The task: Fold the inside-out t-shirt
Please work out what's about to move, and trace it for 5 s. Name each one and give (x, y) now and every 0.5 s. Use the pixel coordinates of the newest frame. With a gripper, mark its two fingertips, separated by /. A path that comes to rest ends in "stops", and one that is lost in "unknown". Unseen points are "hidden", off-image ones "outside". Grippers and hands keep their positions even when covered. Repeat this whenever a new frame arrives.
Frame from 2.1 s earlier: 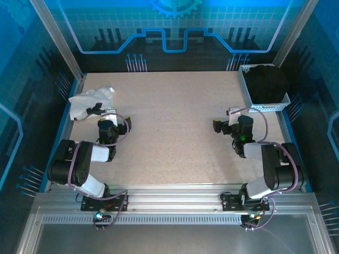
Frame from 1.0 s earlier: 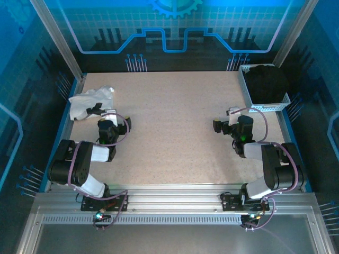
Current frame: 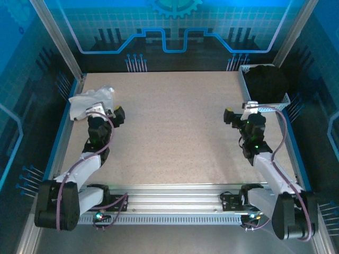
black t-shirt: (265, 85) (265, 85) (265, 85) (265, 85) (265, 85) (262, 76) (221, 81) (166, 129) (175, 135) stops
robot's left gripper: (99, 112)/(118, 107) (144, 106)/(158, 104) (153, 112)/(167, 112) (152, 113)/(167, 113) (152, 113)/(167, 113) (155, 115)/(169, 115) (134, 111)/(150, 109) (111, 113)/(129, 107) (119, 112)/(135, 105) (114, 104)/(125, 96) (105, 106)/(116, 96)
robot's right gripper: (229, 109)/(248, 110) (245, 91)/(265, 95) (259, 89)/(274, 97) (253, 90)/(262, 96) (261, 88)/(262, 88) (273, 68)/(273, 68) (225, 41)/(225, 41) (196, 68)/(196, 68) (199, 100)/(212, 102) (197, 103)/(210, 104) (197, 103)/(209, 104)

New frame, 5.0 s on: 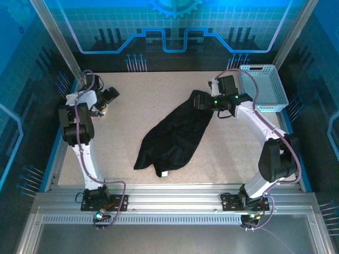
black t-shirt: (175, 135) (175, 135) (175, 135) (176, 133) (180, 118) (183, 105) (185, 106) (164, 123) (158, 132) stops
robot's left gripper: (105, 106)/(116, 96) (108, 103)/(118, 93) (134, 127)/(146, 120) (142, 157)/(148, 154) (154, 124)/(154, 124) (140, 68)/(140, 68) (133, 50)/(133, 50) (112, 89)/(112, 89) (111, 98)/(111, 98) stops
robot's right gripper: (197, 103)/(209, 104) (198, 107)/(211, 108) (175, 155)/(186, 150) (178, 147)/(178, 147) (188, 113)/(188, 113) (212, 73)/(212, 73) (207, 69)/(207, 69) (177, 103)/(184, 100) (189, 126)/(198, 122) (185, 116)/(188, 115) (184, 119)/(189, 118)

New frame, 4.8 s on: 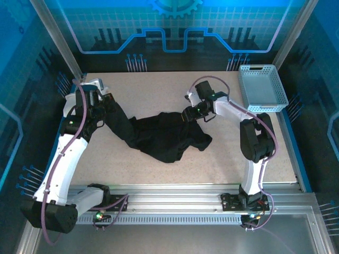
black t-shirt: (158, 133) (159, 128) (165, 124) (170, 121) (171, 102) (158, 88) (176, 122) (171, 126) (171, 116) stops
robot's left gripper: (111, 98)/(111, 98) (107, 92)/(107, 92) (43, 50)/(44, 50) (53, 46)/(53, 46) (82, 42)/(82, 42) (40, 51)/(41, 51) (63, 33)/(64, 32) (108, 58)/(115, 55) (119, 103)/(128, 96) (151, 143)/(162, 143) (163, 144)/(172, 148)
robot's right gripper: (184, 118)/(190, 116) (191, 106)/(191, 106) (274, 58)/(274, 58) (266, 66)/(266, 66) (247, 55)/(247, 55) (284, 67)/(284, 67) (271, 52)/(271, 52) (210, 49)/(217, 47) (205, 101)/(214, 100) (205, 149)/(214, 149) (213, 149)/(213, 149)

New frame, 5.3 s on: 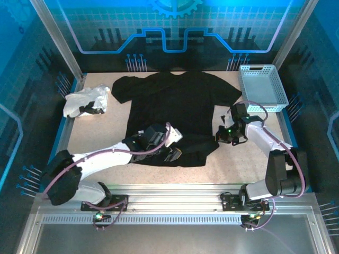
robot's left gripper: (172, 143)/(179, 152) (175, 143)/(180, 155) (177, 140)/(180, 146) (177, 136)/(177, 136) (170, 127)/(171, 127) (170, 127)/(170, 127) (179, 132)/(179, 132) (177, 127)/(177, 127) (176, 127)/(176, 127) (175, 125)/(175, 125) (176, 122)/(176, 122)
robot's right gripper: (217, 140)/(217, 140) (214, 132)/(214, 132) (215, 130)/(215, 130) (208, 129)/(217, 129) (177, 161)/(182, 156) (187, 153)/(192, 152) (210, 144)/(215, 144) (184, 160)/(191, 152) (177, 155)/(183, 147) (176, 141)/(183, 135) (174, 126)/(181, 121)

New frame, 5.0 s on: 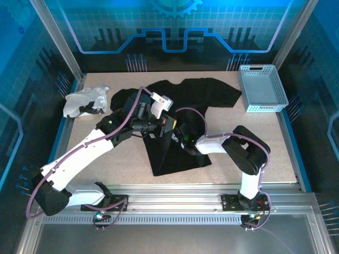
black t-shirt: (176, 119) (174, 119) (174, 119) (177, 117) (180, 115) (182, 113) (179, 113) (173, 117) (167, 119) (169, 123) (172, 126)
robot's left gripper: (176, 122)/(176, 122) (177, 112)/(177, 112) (178, 112)/(178, 112) (177, 112)/(177, 112) (177, 104)/(177, 104) (167, 89)/(167, 89) (124, 76)/(125, 76) (127, 82)/(128, 82) (114, 96)/(114, 96) (126, 119)/(134, 114) (160, 124)/(169, 123)
robot's right gripper: (174, 126)/(181, 121) (170, 125)/(178, 119) (168, 129)/(175, 120) (168, 120)/(176, 111) (171, 119)/(182, 108) (175, 120)/(180, 115) (181, 124)/(181, 124) (175, 119)/(175, 119) (185, 90)/(185, 90) (184, 96)/(184, 96) (184, 97)/(184, 97)

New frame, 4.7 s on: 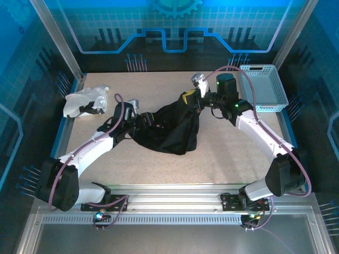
black t-shirt: (172, 125) (173, 126) (169, 119) (168, 114) (172, 116) (161, 124) (162, 125) (160, 124) (163, 124) stops
robot's left gripper: (141, 119)/(150, 117) (165, 119)/(170, 119) (149, 96)/(149, 95) (145, 86)/(146, 86) (129, 94)/(129, 94) (146, 92)/(146, 92) (148, 94)/(148, 94) (143, 96)/(143, 96) (143, 96)/(143, 96) (154, 95)/(154, 95) (156, 95)/(156, 95)
robot's right gripper: (184, 96)/(184, 96) (185, 98)/(185, 98) (208, 85)/(208, 85) (206, 92)/(206, 92) (210, 103)/(210, 103) (188, 124)/(196, 118) (161, 115)/(165, 109) (172, 101)/(172, 101) (177, 99)/(177, 99) (193, 96)/(198, 94) (178, 139)/(184, 132)

